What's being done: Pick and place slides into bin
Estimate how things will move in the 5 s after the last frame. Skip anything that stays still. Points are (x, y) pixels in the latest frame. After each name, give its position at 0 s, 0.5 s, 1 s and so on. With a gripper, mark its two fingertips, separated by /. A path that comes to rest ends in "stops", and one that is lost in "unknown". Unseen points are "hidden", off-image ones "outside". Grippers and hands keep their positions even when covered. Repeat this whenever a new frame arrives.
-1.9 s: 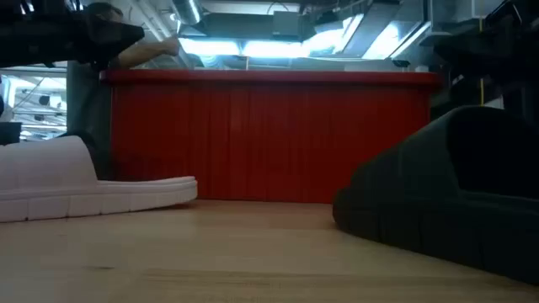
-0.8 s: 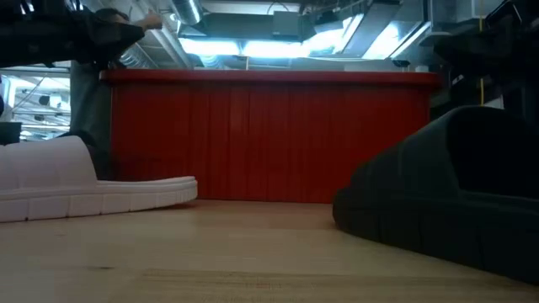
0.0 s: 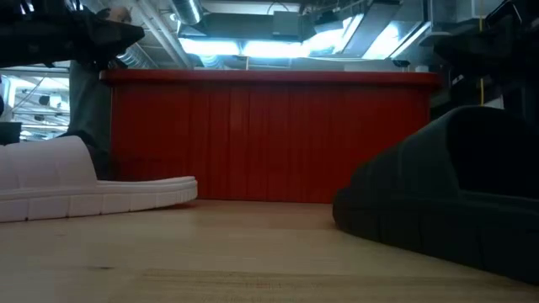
right gripper: (435, 49)/(440, 45) (435, 49)/(440, 45) (435, 49)/(440, 45) (435, 48)/(440, 45) (435, 48)/(440, 45) (435, 47)/(440, 44) (438, 44)/(443, 41) (438, 44)/(443, 40) (440, 43)/(445, 40) (451, 35)/(456, 32) (455, 24)/(460, 20)

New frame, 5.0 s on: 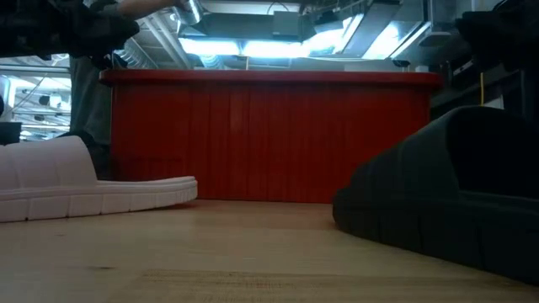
right gripper: (455, 24)/(460, 20) (455, 24)/(460, 20) (455, 24)/(460, 20) (455, 24)/(460, 20) (455, 24)/(460, 20) (455, 24)/(460, 21) (456, 21)/(461, 17) (459, 11)/(464, 8) (461, 8)/(466, 4) (459, 11)/(464, 7) (454, 17)/(459, 14)

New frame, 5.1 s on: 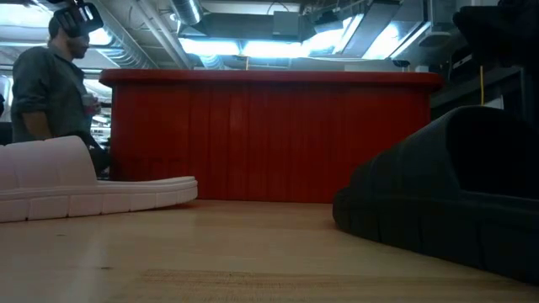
left gripper: outside outside outside outside (50, 26)/(43, 24) (53, 51)/(46, 49) (53, 63)/(45, 61) (61, 70)/(55, 68) (65, 83)/(58, 80) (72, 99)/(63, 96) (75, 115)/(64, 111)
right gripper: (453, 19)/(458, 15) (453, 19)/(458, 15) (453, 19)/(458, 16) (452, 24)/(457, 20) (451, 30)/(456, 27) stops

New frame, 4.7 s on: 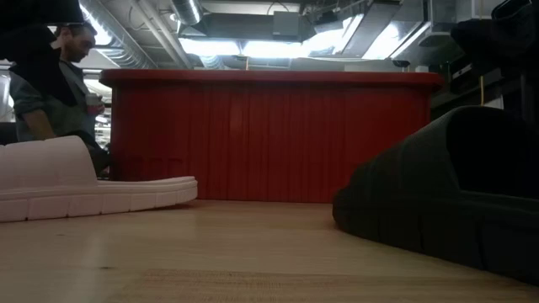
black slide sandal: (74, 160) (74, 160) (74, 160) (74, 160) (74, 160) (73, 160) (72, 160) (72, 159) (61, 156) (46, 126) (53, 92)
left gripper: (75, 106)/(66, 103) (75, 121)/(63, 117) (77, 127)/(64, 123) (81, 130)/(67, 125) (85, 141)/(65, 138) (84, 149)/(62, 147) (81, 156)/(61, 156) (76, 156)/(62, 156) (66, 150)/(54, 150) (48, 118)/(36, 118) (44, 80)/(33, 80)
right gripper: (450, 33)/(455, 29) (450, 33)/(455, 30) (449, 38)/(454, 34) (449, 41)/(454, 38) stops

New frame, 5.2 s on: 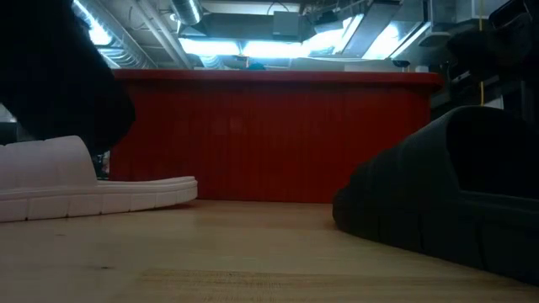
black slide sandal: (61, 77) (101, 47) (130, 30) (197, 13) (242, 6) (236, 11) (228, 25) (226, 31) (228, 31) stops
left gripper: (47, 63)/(35, 63) (96, 30)/(83, 30) (129, 13)/(116, 13) outside outside outside (217, 9)/(207, 9) (215, 14)/(205, 14) stops
right gripper: (446, 44)/(451, 40) (446, 38)/(451, 35) (459, 13)/(464, 9) (459, 6)/(464, 3) outside outside outside outside outside outside (237, 3)/(247, 1)

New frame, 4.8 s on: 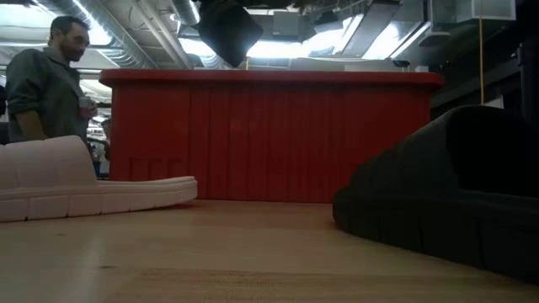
left gripper: (218, 14)/(208, 14) (221, 14)/(210, 14) (221, 13)/(211, 13) (221, 12)/(211, 12) (221, 12)/(211, 12) (223, 11)/(213, 11) (227, 8)/(217, 8) (227, 9)/(217, 9) (225, 13)/(215, 13) stops
right gripper: (237, 3)/(248, 1) (235, 5)/(246, 2) (233, 7)/(244, 3) (232, 8)/(243, 3) (232, 7)/(243, 3) (232, 6)/(243, 3) outside (234, 4)/(245, 1) (228, 9)/(239, 4) (225, 11)/(236, 6) (225, 11)/(234, 6)

